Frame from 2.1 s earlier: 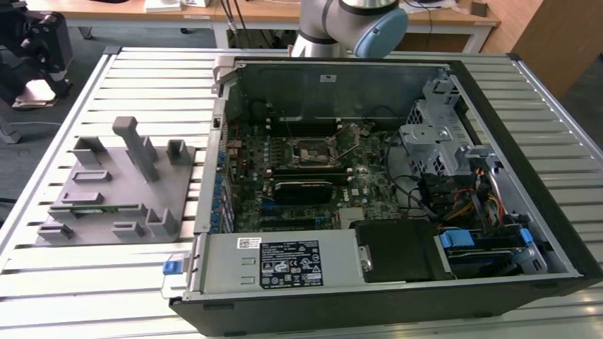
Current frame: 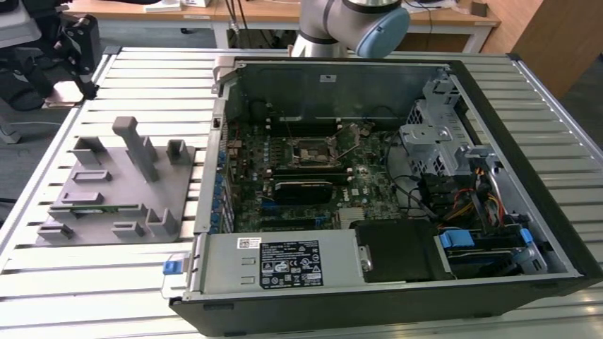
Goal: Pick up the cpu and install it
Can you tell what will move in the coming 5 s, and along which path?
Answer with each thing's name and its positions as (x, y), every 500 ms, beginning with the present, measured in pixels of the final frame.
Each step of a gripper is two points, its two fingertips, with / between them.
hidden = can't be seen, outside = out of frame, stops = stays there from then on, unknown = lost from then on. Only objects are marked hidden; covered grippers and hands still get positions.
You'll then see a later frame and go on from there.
square silver CPU: (64, 94) (68, 94) (73, 95) (77, 95) (81, 96) (84, 96) (87, 97) (90, 97) (93, 97) (95, 97) (98, 98)
gripper: (92, 102)/(55, 102) (96, 103)/(60, 102) (100, 103)/(64, 102) (105, 103)/(68, 103) (108, 103)/(72, 103) (111, 104)/(75, 103) (113, 104)/(77, 103) (116, 104)/(80, 104) (119, 105)/(83, 104) (121, 105)/(85, 104) (124, 105)/(88, 105)

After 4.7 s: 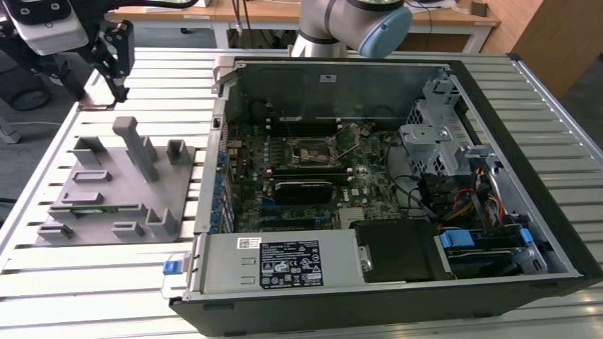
square silver CPU: (96, 97) (99, 98) (102, 98) (104, 99) (107, 99) (110, 100) (113, 100) (116, 100) (119, 101) (122, 101) (126, 101)
gripper: (122, 105)/(86, 105) (125, 105)/(89, 105) (127, 106)/(91, 105) (129, 106)/(94, 106) (132, 107)/(97, 106) (135, 107)/(100, 107) (138, 107)/(103, 107) (140, 108)/(105, 107) (143, 108)/(108, 108) (146, 108)/(111, 108) (149, 109)/(114, 108)

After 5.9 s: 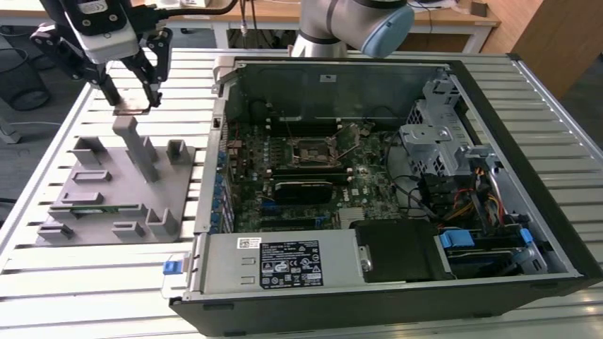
square silver CPU: (132, 102) (137, 102) (144, 102) (152, 103) (158, 103) (164, 103) (168, 103) (172, 104) (179, 104) (187, 104) (194, 105)
gripper: (156, 109)/(121, 109) (161, 110)/(127, 109) (166, 110)/(132, 109) (175, 110)/(141, 109) (182, 110)/(148, 109) (187, 110)/(153, 110) (189, 111)/(156, 110) (193, 112)/(159, 110) (201, 112)/(168, 110) (208, 112)/(175, 111) (215, 112)/(182, 111)

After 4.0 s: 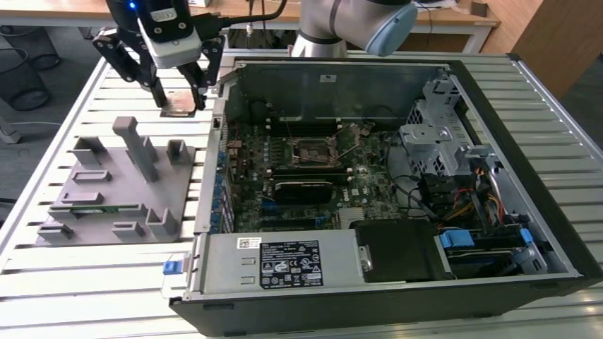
square silver CPU: (179, 104) (187, 104) (194, 105) (200, 105) (207, 105) (213, 105) (220, 106) (227, 106) (232, 107) (237, 107) (242, 107)
gripper: (201, 112)/(168, 110) (208, 112)/(175, 111) (215, 112)/(182, 111) (221, 113)/(188, 111) (227, 113)/(195, 111) (233, 113)/(201, 112) (239, 113)/(207, 112) (245, 114)/(214, 112) (250, 114)/(219, 112) (256, 114)/(224, 113) (261, 114)/(229, 113)

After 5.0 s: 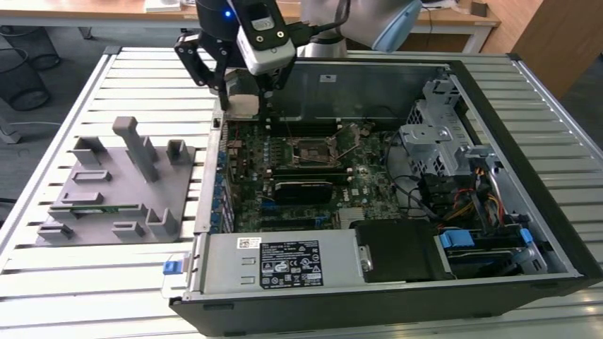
square silver CPU: (242, 107) (248, 106) (254, 105) (262, 105) (268, 104) (274, 103) (280, 103) (285, 103) (290, 103) (296, 102) (301, 102)
gripper: (261, 114)/(229, 113) (265, 113)/(234, 111) (272, 111)/(241, 110) (278, 111)/(247, 109) (284, 110)/(254, 109) (289, 110)/(259, 108) (294, 109)/(263, 107) (299, 109)/(269, 107) (307, 109)/(277, 107) (312, 108)/(283, 107) (317, 108)/(287, 107)

